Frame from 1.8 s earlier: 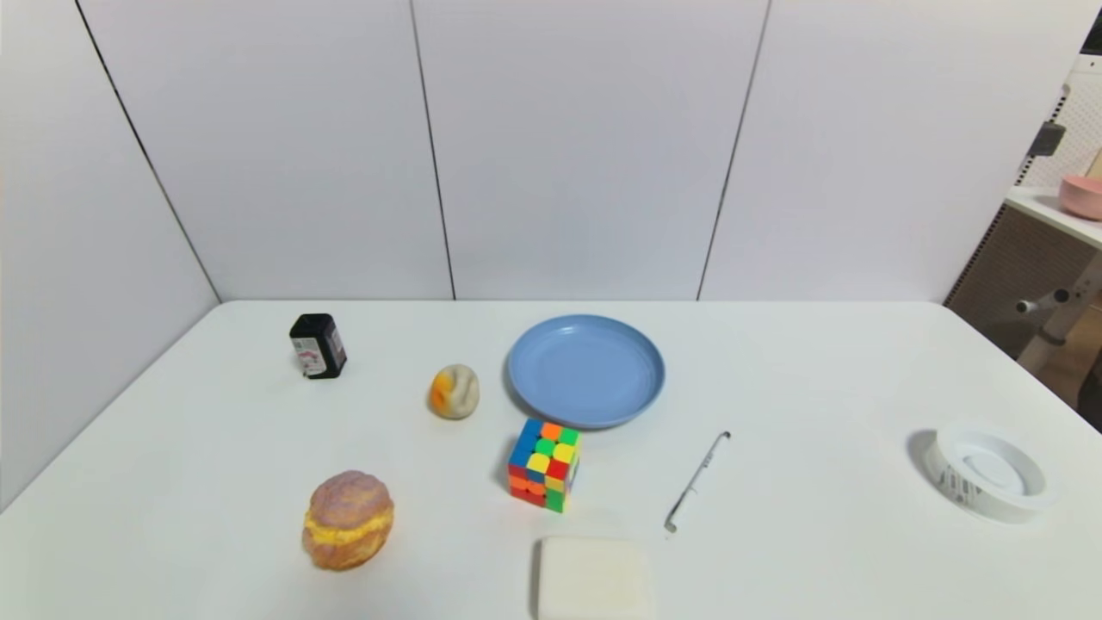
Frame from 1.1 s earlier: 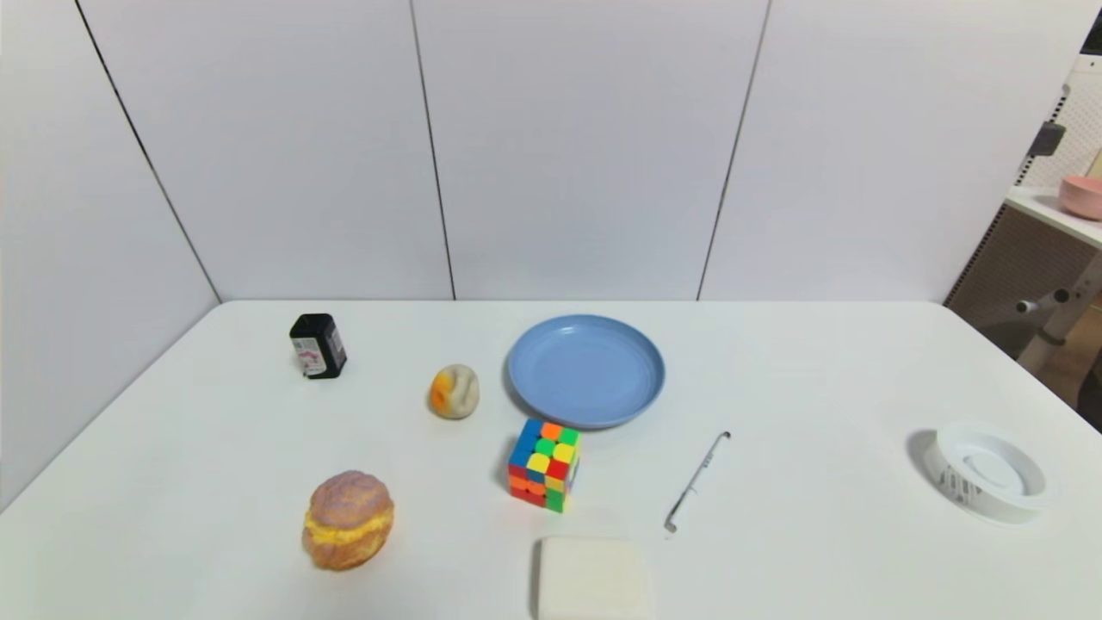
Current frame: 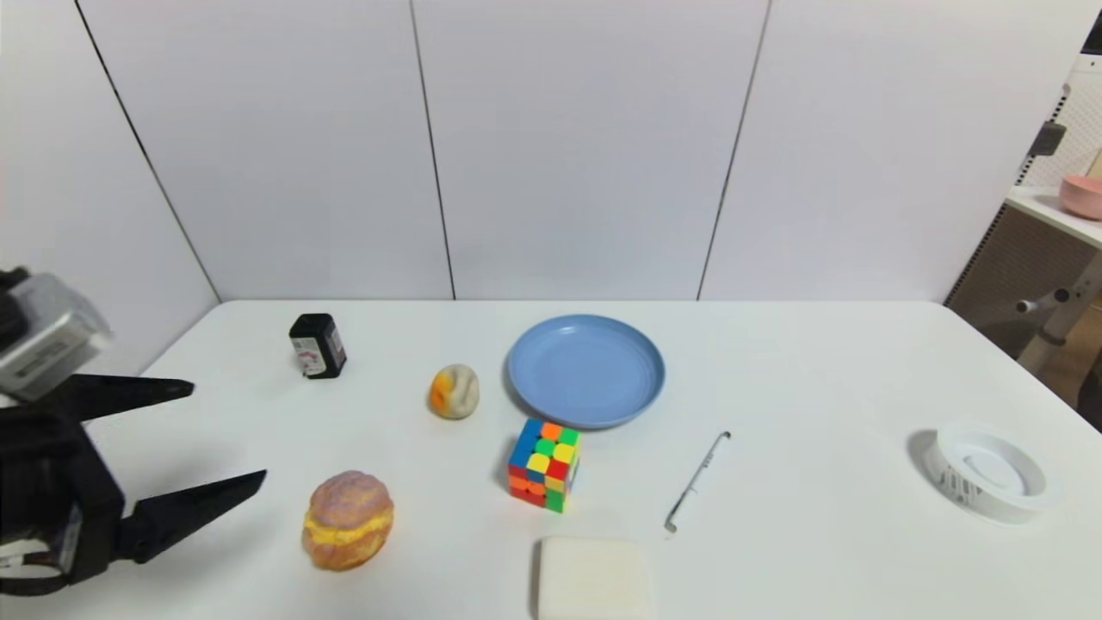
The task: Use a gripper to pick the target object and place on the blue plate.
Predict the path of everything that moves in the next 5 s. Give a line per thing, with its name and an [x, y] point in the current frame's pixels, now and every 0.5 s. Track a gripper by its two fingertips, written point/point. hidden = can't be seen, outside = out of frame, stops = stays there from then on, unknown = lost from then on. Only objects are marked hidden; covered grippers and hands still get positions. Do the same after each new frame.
cream puff with yellow filling: [348, 520] [348, 520] [348, 520] [348, 520] [346, 519] [345, 514] [380, 424] [457, 329] [545, 310] [586, 334] [590, 347]
robot's left gripper: [186, 389]/[257, 475] [302, 420]/[345, 501] [323, 454]/[360, 532] [342, 471]/[374, 551] [347, 483]/[372, 540] [352, 502]/[367, 539] [379, 419]/[396, 455] [463, 296]/[484, 325] [563, 288]/[584, 315] [592, 318]/[611, 342] [583, 322]/[614, 360]

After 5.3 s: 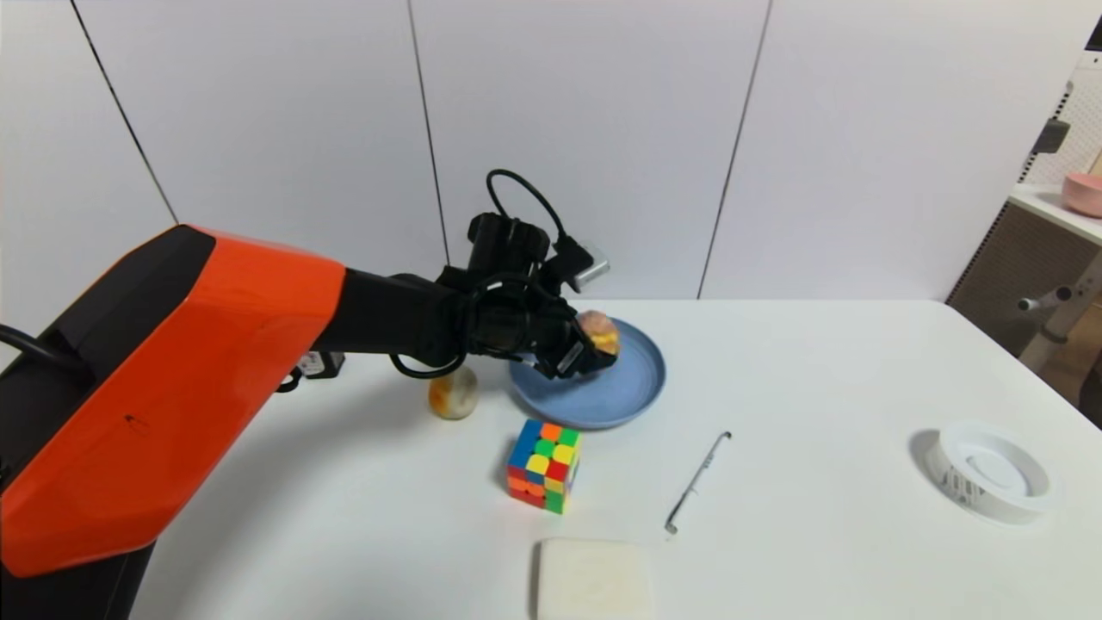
robot's left gripper: [578, 313]/[616, 355] [582, 308]/[624, 354] [582, 289]/[627, 339] [509, 245]/[562, 302] [269, 348]/[339, 433] [8, 504]/[132, 592] [6, 571]/outside outside outside outside outside

